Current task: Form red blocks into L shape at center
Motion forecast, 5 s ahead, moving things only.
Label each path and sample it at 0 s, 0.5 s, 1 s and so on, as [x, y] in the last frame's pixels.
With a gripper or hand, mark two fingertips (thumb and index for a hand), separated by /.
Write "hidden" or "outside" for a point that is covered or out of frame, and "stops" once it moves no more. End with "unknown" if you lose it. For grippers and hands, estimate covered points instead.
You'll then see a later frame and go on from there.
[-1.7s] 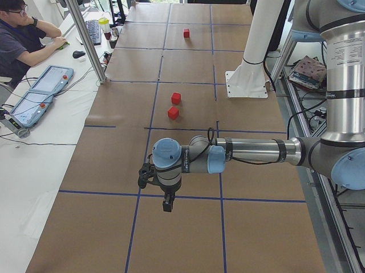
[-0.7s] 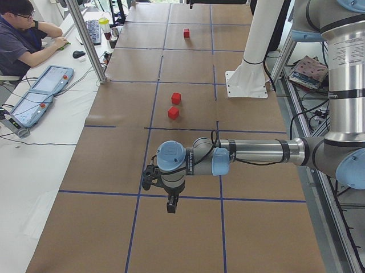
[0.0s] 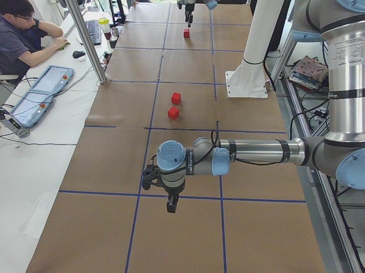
red cube: [186, 33] [186, 33] [186, 33] [184, 33] [181, 34] [182, 48] [184, 63] [186, 76] [188, 79] stops
robot's right gripper: [189, 29]/[187, 24] [188, 34]/[186, 29] [187, 37]/[186, 32] [186, 38]/[185, 35] [182, 38]/[181, 35] [177, 55]/[177, 51] [178, 72]/[179, 68] [185, 82]/[185, 77] [187, 85]/[188, 81] [187, 86]/[188, 78] [180, 75]/[181, 68]

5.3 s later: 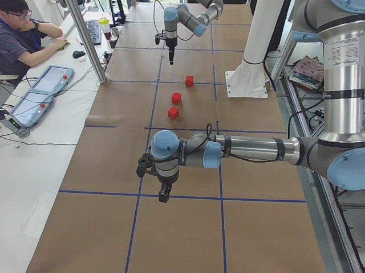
red cube: [176, 98] [176, 98] [176, 98] [176, 98] [176, 98] [176, 98] [176, 98] [176, 96] [175, 92] [174, 88] [175, 83]
robot's left gripper: [165, 198]/[172, 178] [149, 175]/[159, 158] [151, 150]/[161, 135] [160, 122]/[168, 109] [168, 105]/[174, 95] [176, 100]/[179, 91] [176, 100]/[178, 91] [174, 102]/[177, 94] [175, 103]/[177, 97] [173, 96]/[174, 90] [172, 86]/[173, 81]
robot's right gripper: [171, 64]/[172, 57] [162, 42]/[161, 36] [167, 17]/[164, 12] [186, 4]/outside [190, 4]/outside stops

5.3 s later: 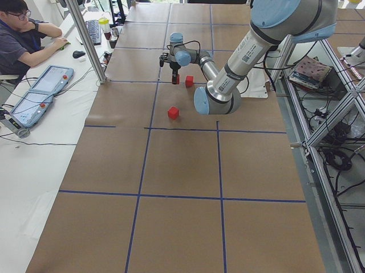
robot's left gripper: [175, 84]/[176, 79] [180, 84]/[180, 79] [181, 85]/[181, 80] [181, 85]/[182, 80] [181, 85]/[182, 80] [181, 85]/[182, 80] [181, 85]/[182, 80] [181, 85]/[182, 80] [181, 86]/[182, 80] [180, 85]/[182, 77] [172, 81]/[174, 72]

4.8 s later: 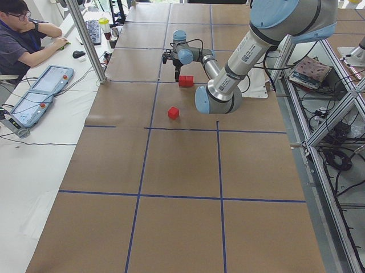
red cube: [173, 113] [173, 113] [173, 113] [173, 112] [174, 110] [174, 108] [174, 104] [174, 93] [175, 83] [176, 83] [179, 83]
hand on the left: [19, 28]/[20, 24] [19, 28]/[20, 24] [19, 28]/[20, 24] [19, 28]/[20, 24] [19, 28]/[20, 24] [19, 28]/[20, 24] [19, 28]/[20, 23] [21, 26]/[21, 22] [22, 23]/[22, 19] [24, 16]/[20, 11] [25, 13]/[21, 8]
robot's left gripper: [177, 82]/[178, 73] [167, 86]/[169, 76] [163, 102]/[168, 92] [165, 112]/[171, 102] [168, 114]/[174, 104] [171, 115]/[176, 106] [172, 106]/[175, 101] [176, 91]/[174, 86] [178, 85]/[171, 83] [180, 84]/[172, 83] [184, 86]/[176, 86]

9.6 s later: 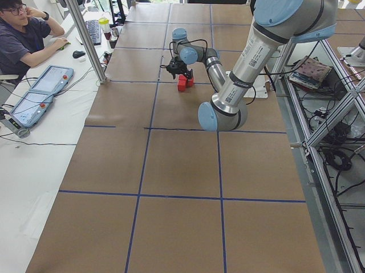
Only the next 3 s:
robot's left gripper: [187, 84]/[175, 80] [184, 101]/[176, 93] [170, 130]/[170, 119] [158, 168]/[165, 152] [168, 196]/[174, 177] stops

